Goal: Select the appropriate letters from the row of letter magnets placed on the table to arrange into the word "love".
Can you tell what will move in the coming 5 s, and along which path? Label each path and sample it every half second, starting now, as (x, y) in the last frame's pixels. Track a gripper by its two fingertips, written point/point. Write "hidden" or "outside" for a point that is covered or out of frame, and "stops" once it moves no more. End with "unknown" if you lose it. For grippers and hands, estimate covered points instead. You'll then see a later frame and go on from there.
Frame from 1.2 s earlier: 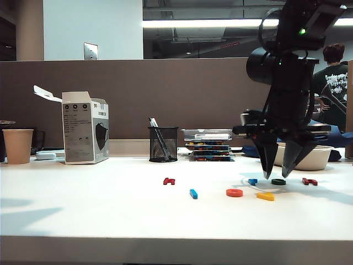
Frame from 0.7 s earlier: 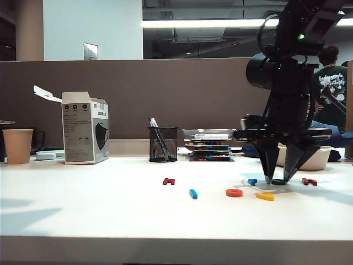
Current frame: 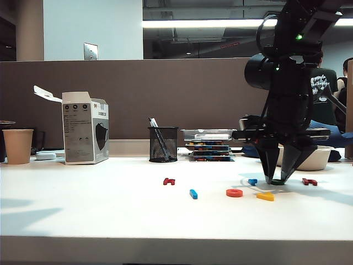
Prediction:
green letter e magnet: (277, 182) (278, 182) (292, 183) (297, 176) (300, 170) (308, 183) (303, 189) (302, 191) (301, 193) stops
robot's right gripper: (270, 183)/(285, 182) (274, 182)/(284, 182) (296, 183)/(306, 180) (284, 185)/(295, 183) (292, 169)/(304, 169) (299, 184)/(311, 184) (294, 187)/(306, 188) (297, 190)/(309, 190) (288, 189)/(308, 192) (285, 185)/(307, 188) (284, 124)/(290, 125)

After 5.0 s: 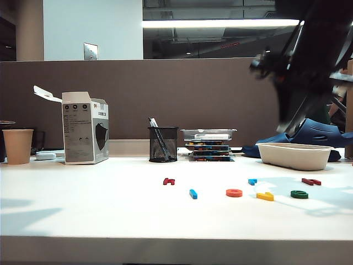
robot's right gripper: (283, 127)/(288, 128) outside outside outside outside outside outside outside outside outside outside

